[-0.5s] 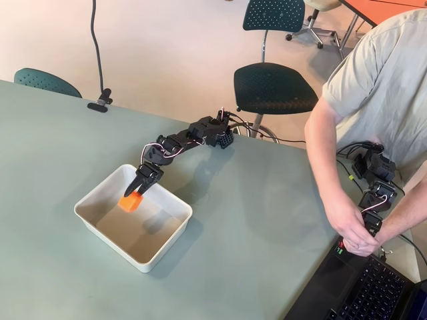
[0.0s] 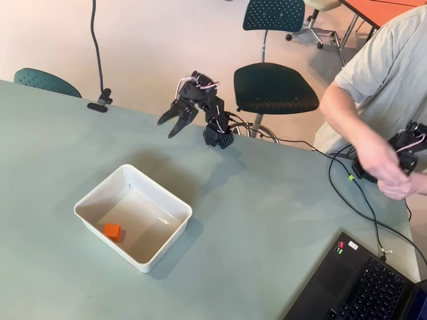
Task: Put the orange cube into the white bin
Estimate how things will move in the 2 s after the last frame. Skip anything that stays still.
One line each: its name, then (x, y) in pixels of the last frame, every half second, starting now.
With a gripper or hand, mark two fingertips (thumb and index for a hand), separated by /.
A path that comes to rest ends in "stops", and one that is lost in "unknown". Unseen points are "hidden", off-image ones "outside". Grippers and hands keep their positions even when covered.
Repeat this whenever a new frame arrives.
black robot gripper: (158, 124)/(169, 138) (169, 135)/(179, 146) (181, 146)/(189, 155) (187, 159)/(195, 164) (191, 164)/(198, 164)
human hand on the left: (399, 165)/(408, 181) (391, 171)/(401, 185) (384, 176)/(394, 189) (380, 183)/(391, 195) (376, 185)/(387, 201)
human hand on the right: (394, 181)/(380, 185) (386, 184)/(373, 188) (379, 188)/(366, 192) (379, 190)/(367, 195) (380, 190)/(368, 194)

